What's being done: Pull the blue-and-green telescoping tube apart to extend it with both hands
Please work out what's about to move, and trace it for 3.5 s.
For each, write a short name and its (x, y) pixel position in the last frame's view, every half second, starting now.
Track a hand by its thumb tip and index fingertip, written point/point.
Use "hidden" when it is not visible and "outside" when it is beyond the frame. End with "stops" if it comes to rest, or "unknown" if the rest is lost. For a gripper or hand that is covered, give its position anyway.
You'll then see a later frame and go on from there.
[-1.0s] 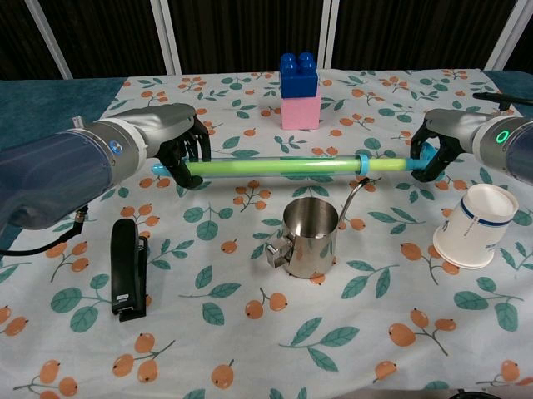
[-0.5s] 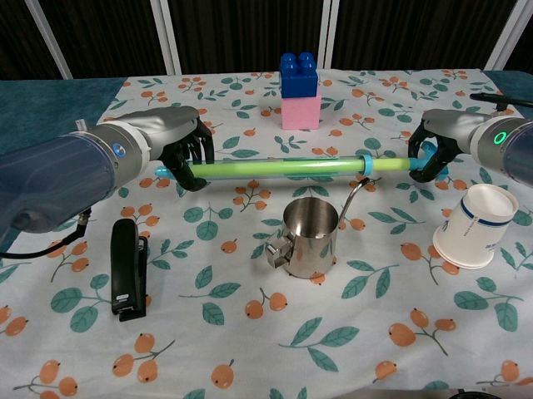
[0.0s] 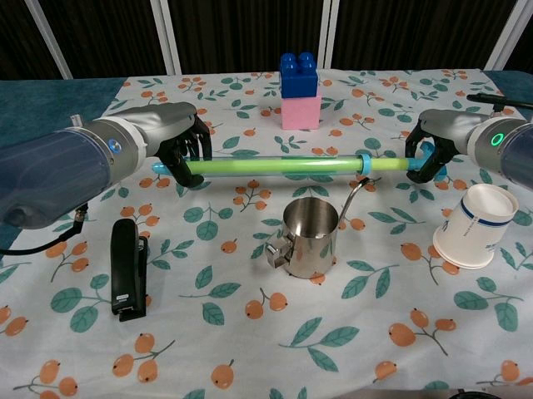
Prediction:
blue-and-green telescoping tube: (297, 166) (293, 166) (294, 155) (291, 149) (297, 145) (300, 144) (312, 192) (312, 192)
left robot hand: (201, 180)/(208, 160) (197, 179)/(204, 160) (167, 168)/(172, 153) (117, 160)/(122, 147) (101, 159)/(106, 145) (98, 159)/(103, 146) (87, 186)/(112, 112) (12, 162)/(30, 70)
right robot hand: (408, 175)/(409, 158) (412, 176)/(413, 160) (442, 166)/(443, 150) (470, 162)/(471, 145) (491, 156)/(493, 140) (506, 156)/(508, 139) (513, 180)/(500, 113) outside

